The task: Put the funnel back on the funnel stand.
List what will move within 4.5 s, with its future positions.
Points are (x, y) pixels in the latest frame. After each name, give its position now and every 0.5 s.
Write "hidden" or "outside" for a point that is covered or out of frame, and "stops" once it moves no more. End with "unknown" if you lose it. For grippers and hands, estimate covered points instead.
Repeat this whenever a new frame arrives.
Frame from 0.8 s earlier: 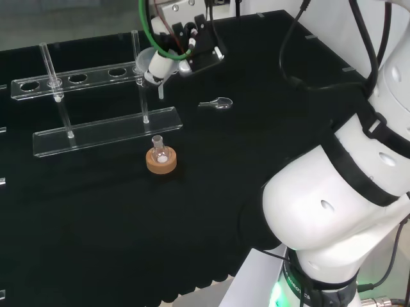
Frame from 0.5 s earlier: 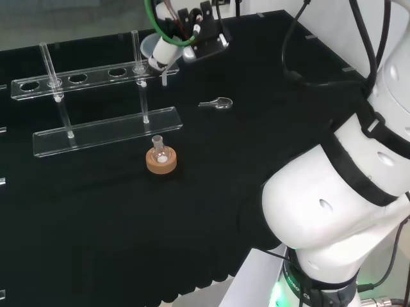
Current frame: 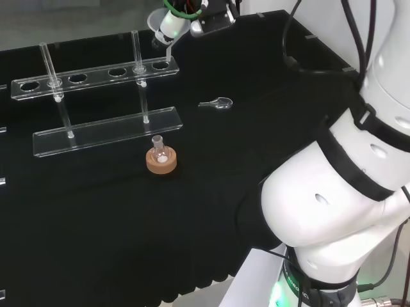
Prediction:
translucent plastic funnel: (167, 29) (164, 26) (167, 27) (165, 33) (163, 40) (161, 46) (162, 55) (162, 62) stops
robot's hand: (174, 34) (171, 29) (173, 29) (166, 35) (166, 40) (165, 48) (161, 52) (153, 47) (151, 41) (160, 31)

